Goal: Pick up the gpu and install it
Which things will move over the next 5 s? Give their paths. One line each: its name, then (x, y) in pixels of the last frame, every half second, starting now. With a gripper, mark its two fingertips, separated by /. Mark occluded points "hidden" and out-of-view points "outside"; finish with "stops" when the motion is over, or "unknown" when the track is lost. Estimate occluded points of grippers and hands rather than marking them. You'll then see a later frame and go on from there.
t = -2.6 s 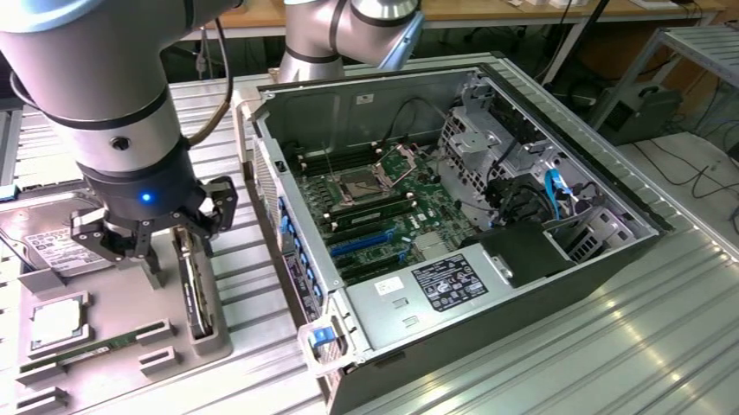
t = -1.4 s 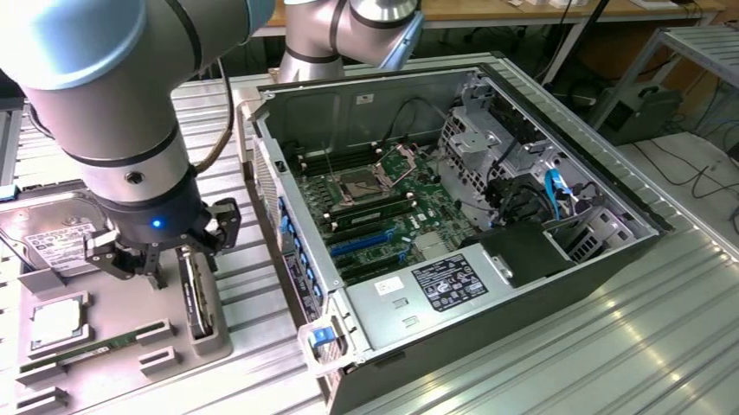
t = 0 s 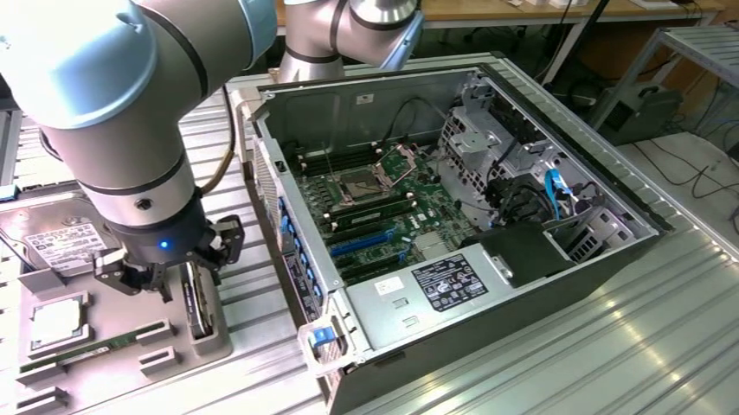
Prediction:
graphics card: (192, 286) (192, 286) (192, 286) (192, 286) (192, 286) (192, 286) (190, 280) (183, 264) (180, 258) (179, 254) (176, 248)
gripper: (216, 280)/(172, 294) (216, 282)/(173, 297) (216, 282)/(173, 297) (218, 282)/(174, 296) (218, 281)/(174, 294) (209, 285)/(184, 292) (205, 286)/(189, 291) (197, 265)/(179, 270) (193, 256)/(175, 261) (192, 253)/(174, 258) (191, 249)/(172, 254)

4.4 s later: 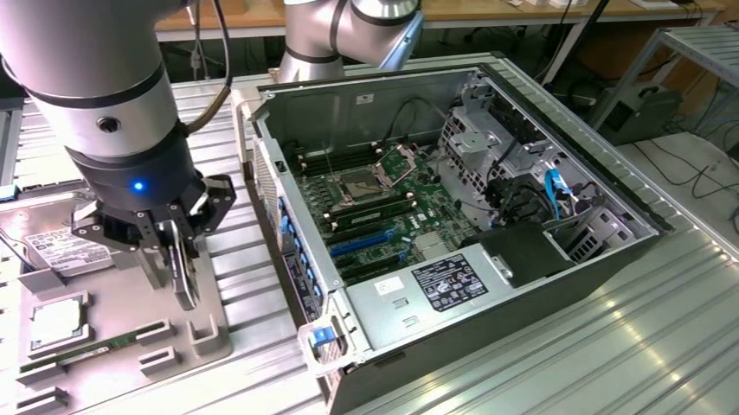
graphics card: (179, 255) (177, 249) (175, 244) (172, 237) (169, 229) (166, 221) (163, 214) (161, 209) (159, 203) (156, 196) (153, 189)
gripper: (193, 254)/(174, 259) (191, 249)/(172, 254) (189, 244)/(170, 249) (187, 237)/(167, 242) (183, 228)/(163, 233) (181, 221)/(160, 226) (179, 216)/(158, 221) (177, 211)/(156, 216) (175, 206)/(153, 211) (173, 200)/(150, 204) (170, 193)/(148, 198)

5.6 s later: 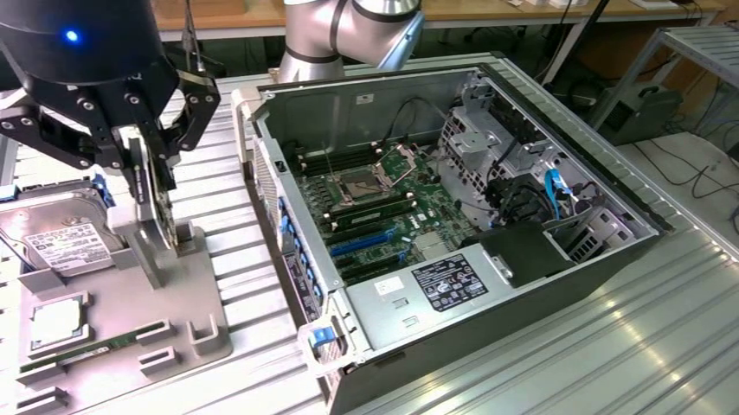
graphics card: (150, 181) (147, 175) (144, 169) (141, 164) (138, 158) (135, 153) (133, 152) (133, 151) (136, 150) (147, 147) (159, 145)
gripper: (167, 184)/(144, 189) (165, 177)/(140, 182) (162, 169)/(137, 174) (159, 163)/(134, 168) (158, 160)/(133, 164) (156, 154)/(130, 158) (154, 150)/(128, 154) (154, 150)/(128, 154) (157, 149)/(130, 154) (165, 148)/(139, 152) (175, 146)/(149, 151)

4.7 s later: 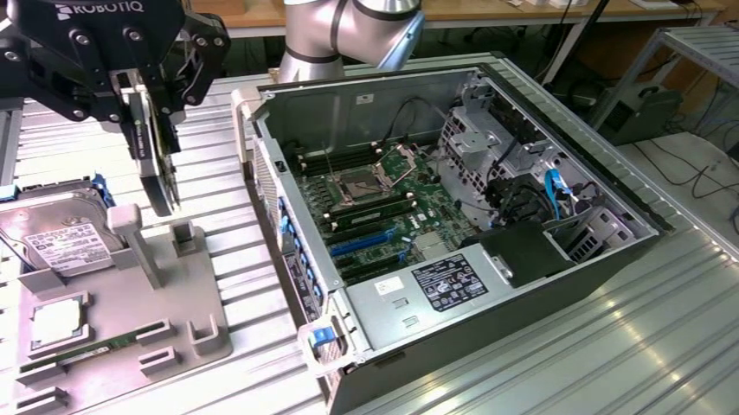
graphics card: (151, 146) (164, 144) (175, 142) (182, 141) (189, 140) (196, 138) (205, 137) (214, 135) (228, 133) (243, 131) (255, 129)
gripper: (169, 147)/(144, 152) (179, 145)/(154, 150) (190, 144)/(166, 148) (197, 142)/(173, 147) (203, 142)/(178, 146) (209, 140)/(185, 145) (217, 139)/(193, 143) (227, 138)/(203, 142) (237, 136)/(215, 140) (248, 134)/(226, 138) (260, 132)/(238, 136)

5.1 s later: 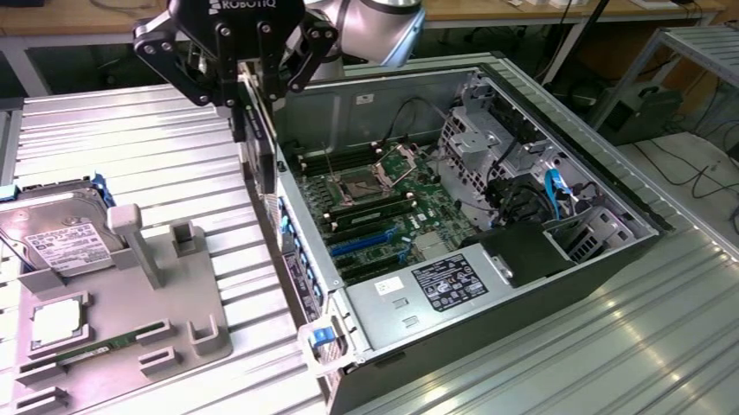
graphics card: (257, 129) (268, 128) (279, 127) (288, 126) (298, 124) (309, 123) (319, 122) (329, 120) (341, 119) (351, 117) (361, 115)
gripper: (262, 132)/(240, 136) (273, 130)/(252, 134) (284, 128)/(263, 132) (294, 127)/(273, 130) (302, 125)/(282, 129) (312, 123)/(292, 127) (321, 122)/(301, 126) (329, 121)/(310, 124) (341, 119)/(322, 122) (347, 118)/(329, 121) (353, 116)/(335, 120)

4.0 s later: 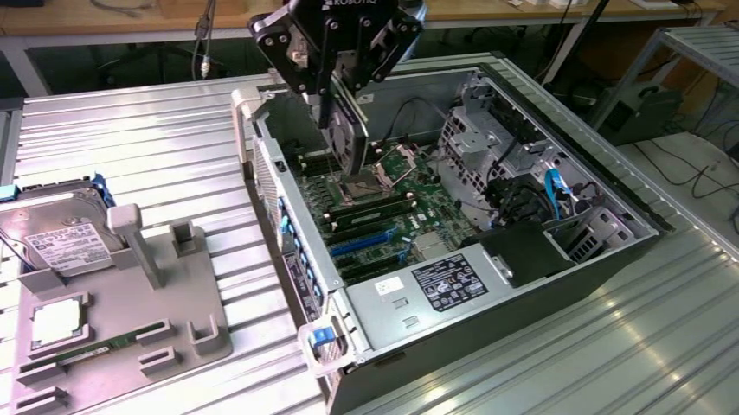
graphics card: (341, 119) (351, 117) (361, 115) (371, 114) (385, 111) (395, 110) (403, 109) (411, 108) (419, 106) (426, 105) (432, 104)
gripper: (341, 119)/(322, 122) (347, 118)/(329, 121) (353, 116)/(335, 120) (369, 114)/(352, 117) (382, 111)/(366, 115) (394, 110)/(377, 113) (402, 108)/(386, 112) (410, 107)/(395, 110) (419, 105)/(404, 109) (426, 104)/(411, 108) (431, 103)/(417, 107)

